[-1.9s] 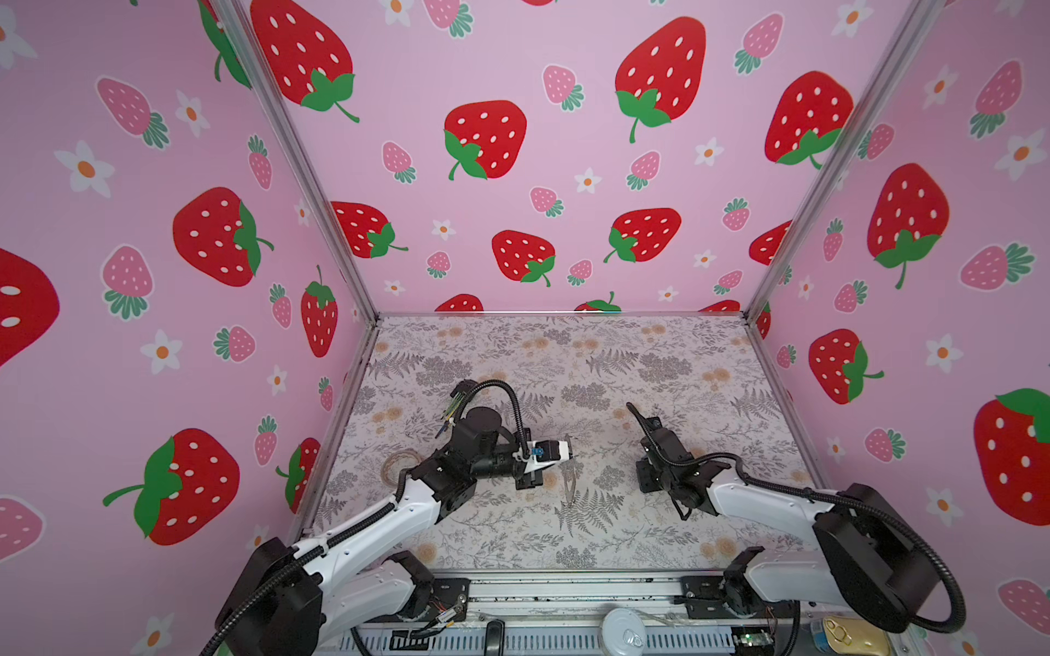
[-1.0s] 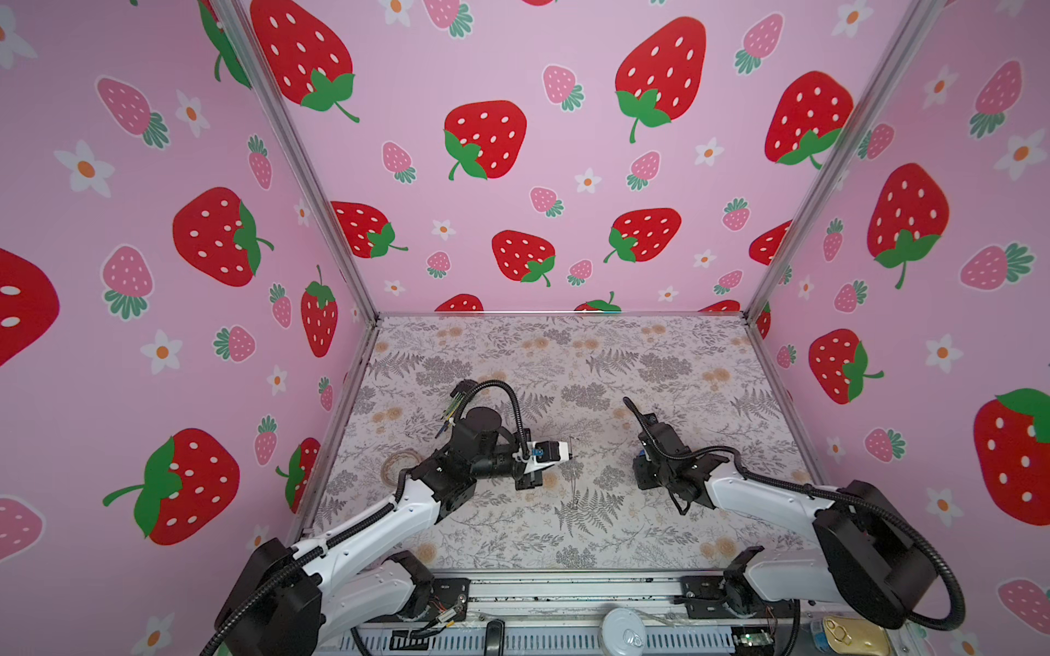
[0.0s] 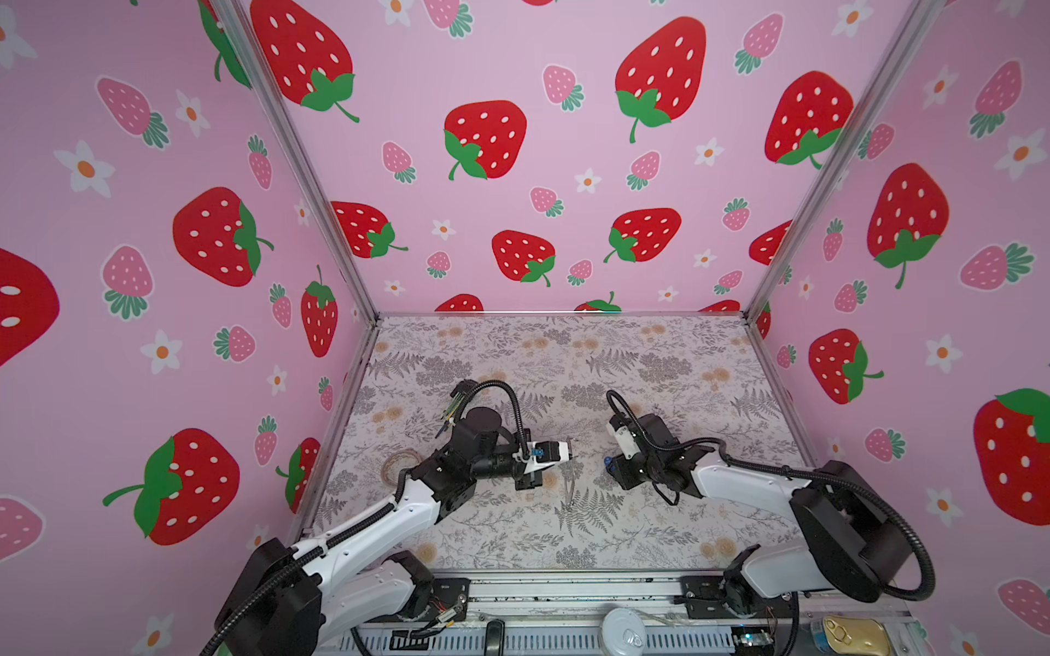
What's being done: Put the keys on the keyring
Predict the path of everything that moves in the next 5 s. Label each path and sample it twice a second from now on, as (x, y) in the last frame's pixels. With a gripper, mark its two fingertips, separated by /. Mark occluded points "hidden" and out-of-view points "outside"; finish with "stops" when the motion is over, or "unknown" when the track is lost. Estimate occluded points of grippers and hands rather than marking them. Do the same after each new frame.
key with blue tag: (609, 464) (609, 469) (607, 469) (605, 470) (602, 471) (603, 467) (600, 465) (587, 464) hidden hidden hidden
robot's right gripper: (605, 464)/(615, 461) (611, 456)/(621, 454) (610, 469)/(620, 468) (611, 469)/(615, 468) (612, 466)/(612, 466) (606, 450)/(606, 450) (596, 459)/(596, 459) (582, 459)/(582, 459) (577, 448)/(577, 447) stops

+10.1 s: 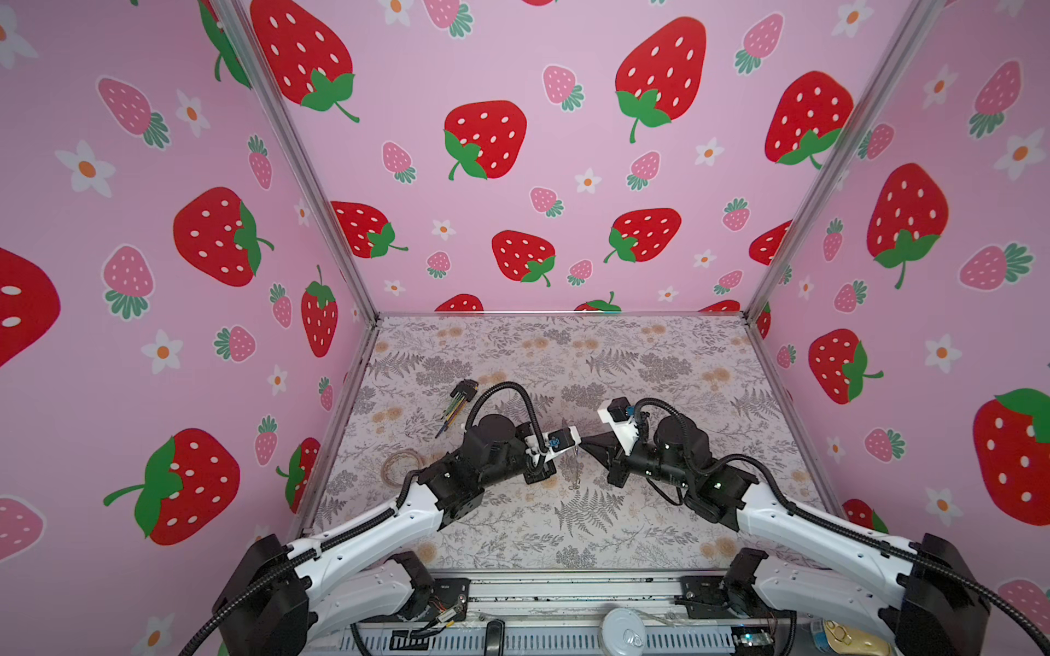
robot's left gripper: (569, 437)/(569, 437) (570, 437)/(570, 437) (570, 437)/(570, 437) (569, 440)/(569, 441) (569, 440)/(570, 441) (574, 447)/(575, 448) (578, 455)/(578, 455) (579, 459)/(579, 459) (577, 454)/(577, 455) (575, 444)/(575, 445) (576, 445)/(576, 446)

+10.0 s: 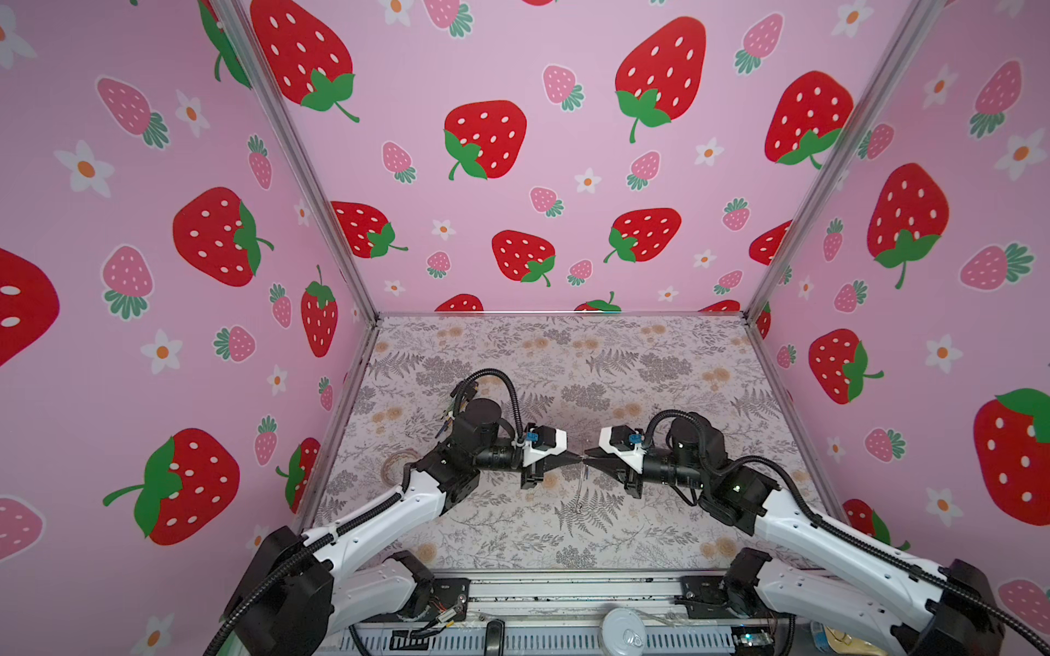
metal keyring holder: (579, 481) (578, 481) (579, 481) (581, 476) (582, 474) hidden hidden (582, 449) stops
key with blue tag: (582, 471) (582, 471) (585, 469) hidden hidden hidden hidden (581, 435) (583, 433) stops
robot's left gripper: (578, 459)/(578, 459) (578, 459)/(578, 459) (572, 445)/(573, 455) (579, 447)/(579, 458) (586, 448)/(585, 457) (587, 449)/(587, 455) (587, 449)/(587, 450) (577, 426)/(577, 426) (579, 418)/(579, 418) stops
robot's right gripper: (584, 457)/(585, 451) (583, 456)/(583, 456) (585, 455)/(585, 454) (585, 458)/(586, 458) (586, 460)/(586, 459) (587, 456)/(587, 456) (590, 455)/(593, 446) (595, 451)/(602, 437) (591, 436)/(600, 420) (599, 426)/(605, 416) (589, 434)/(598, 420)

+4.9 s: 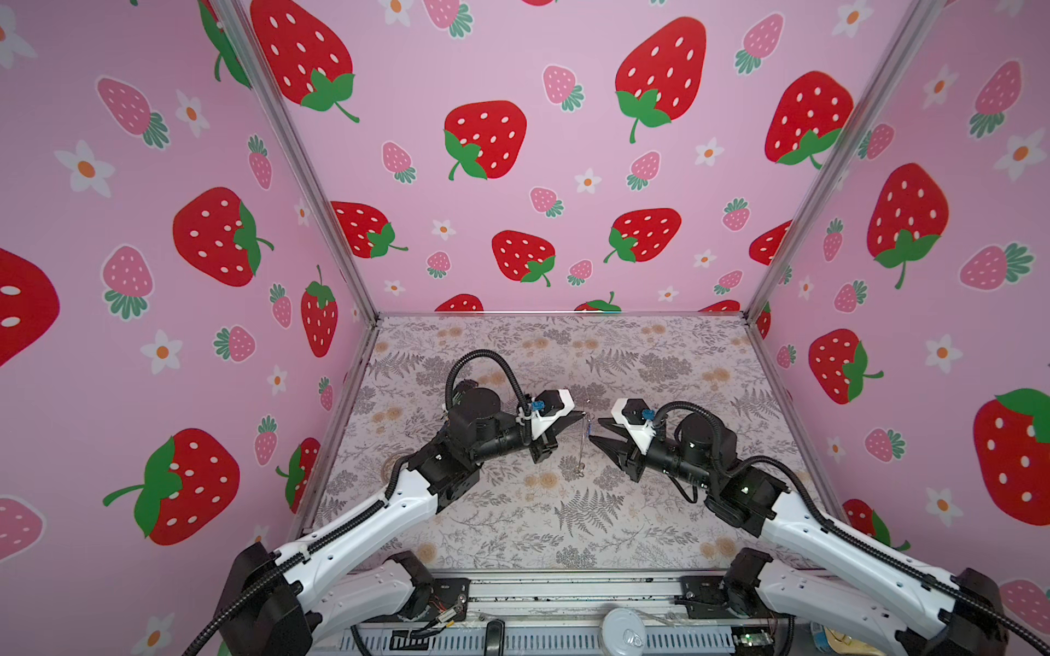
metal keyring holder: (582, 443) (581, 439) (581, 435) (584, 434) (586, 430) (582, 421) (592, 400) (593, 416) (592, 438) (585, 448) (579, 444)
robot's left gripper: (581, 414)/(581, 414) (581, 409)/(581, 409) (584, 408)/(584, 409) (585, 405)/(585, 405) (586, 397)/(586, 397) (588, 390)/(588, 390) (585, 391)/(585, 392) (585, 405)/(585, 405) (586, 418)/(586, 418) stops
robot's right gripper: (590, 434)/(599, 420) (586, 426)/(593, 416) (585, 420)/(590, 413) (593, 413)/(594, 412) (593, 411)/(594, 411) (592, 409)/(592, 409) (586, 426)/(593, 416) (604, 427)/(613, 414) (600, 424)/(606, 413) stops

